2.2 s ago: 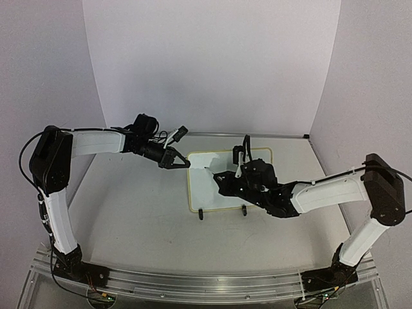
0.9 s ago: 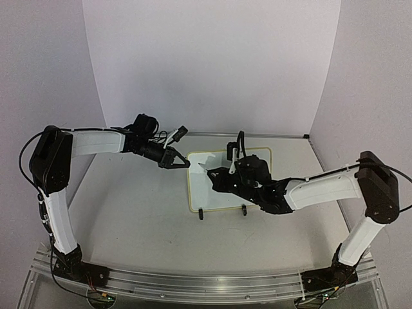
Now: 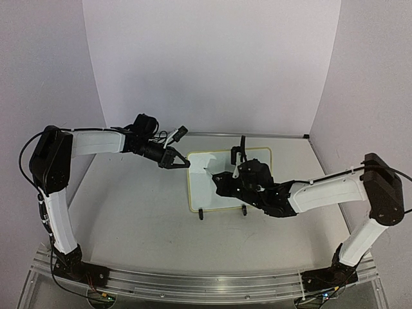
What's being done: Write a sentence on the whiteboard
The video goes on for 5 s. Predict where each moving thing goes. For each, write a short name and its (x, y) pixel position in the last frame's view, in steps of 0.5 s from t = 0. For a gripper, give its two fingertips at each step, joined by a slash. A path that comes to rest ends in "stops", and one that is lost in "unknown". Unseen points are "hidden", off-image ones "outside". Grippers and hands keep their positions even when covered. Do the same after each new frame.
white marker pen: (213, 176) (213, 176) (219, 170) (228, 169) (225, 171) (221, 166) (220, 168) (220, 172) (222, 172) (223, 169) (224, 167)
right gripper: (212, 178)/(214, 175) (212, 178)/(214, 175) (218, 173)/(220, 170) (227, 171)/(229, 169) (224, 173)/(226, 171) (220, 169)/(222, 165) (218, 170)/(220, 167) (219, 173)/(221, 171) (221, 174)/(223, 171) (222, 170)/(224, 167) (223, 169)/(225, 166)

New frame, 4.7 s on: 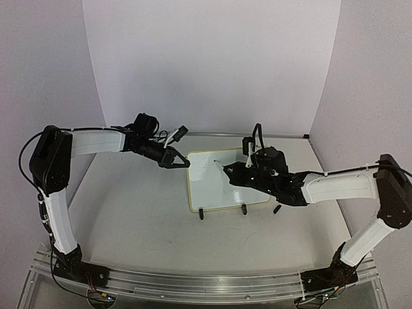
white marker pen: (223, 167) (224, 167) (224, 167) (223, 171) (225, 174) (230, 170) (227, 166) (226, 165) (227, 167) (227, 173) (227, 176)
right gripper: (223, 169)/(225, 166) (223, 168)/(225, 166) (223, 169)/(225, 166) (222, 173)/(224, 170) (224, 176)/(226, 173) (229, 172)/(231, 169) (227, 168)/(229, 165) (225, 167)/(227, 164) (226, 169)/(229, 166) (226, 174)/(228, 172) (226, 178)/(228, 175)

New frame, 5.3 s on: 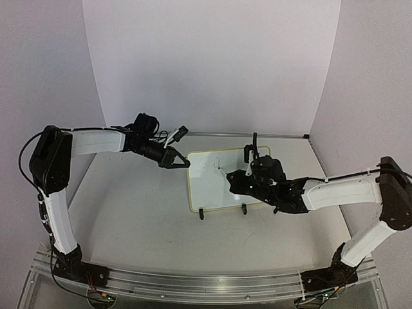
white marker pen: (227, 175) (227, 173) (227, 171) (228, 169) (230, 168) (227, 165) (209, 165) (208, 166) (203, 165) (200, 171) (202, 180)
right gripper: (226, 177)/(228, 174) (226, 175)/(228, 172) (225, 172)/(228, 170) (227, 171)/(229, 168) (229, 170)/(231, 167) (226, 167)/(228, 165) (208, 167)/(210, 165) (207, 168)/(209, 165) (203, 167)/(205, 165) (199, 173)/(200, 170) (201, 182)/(203, 179)

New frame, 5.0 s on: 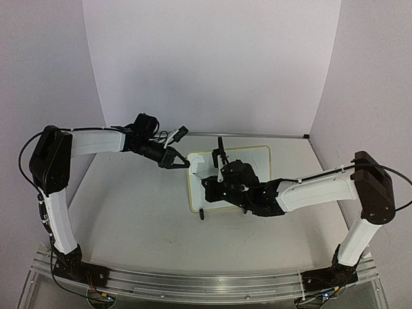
white marker pen: (202, 180) (213, 175) (215, 174) (212, 172) (210, 167) (207, 170) (207, 176) (216, 174) (217, 169) (217, 171) (217, 173)
right gripper: (201, 182)/(203, 180) (212, 177)/(214, 175) (213, 176)/(216, 173) (211, 174)/(213, 172) (208, 169)/(211, 166) (205, 172)/(208, 169) (206, 178)/(209, 175) (214, 176)/(217, 173) (216, 171)/(218, 169) (217, 173)/(218, 170) (217, 175)/(219, 172)

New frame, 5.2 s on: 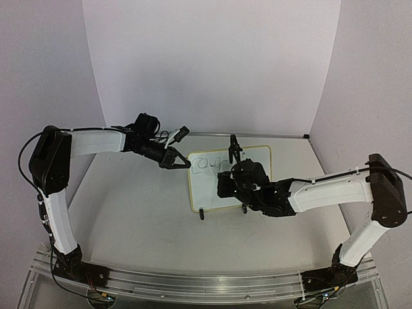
white marker pen: (218, 174) (220, 171) (221, 166) (220, 170) (220, 173) (222, 175) (227, 170) (239, 164) (245, 165) (243, 169) (241, 171)
right gripper: (217, 176)/(219, 173) (220, 173)/(221, 171) (220, 168)/(222, 165) (219, 172)/(221, 170) (218, 176)/(221, 173) (220, 176)/(223, 174) (226, 172)/(228, 169) (238, 168)/(240, 164) (244, 169)/(246, 166) (241, 172)/(243, 169) (240, 174)/(242, 171)

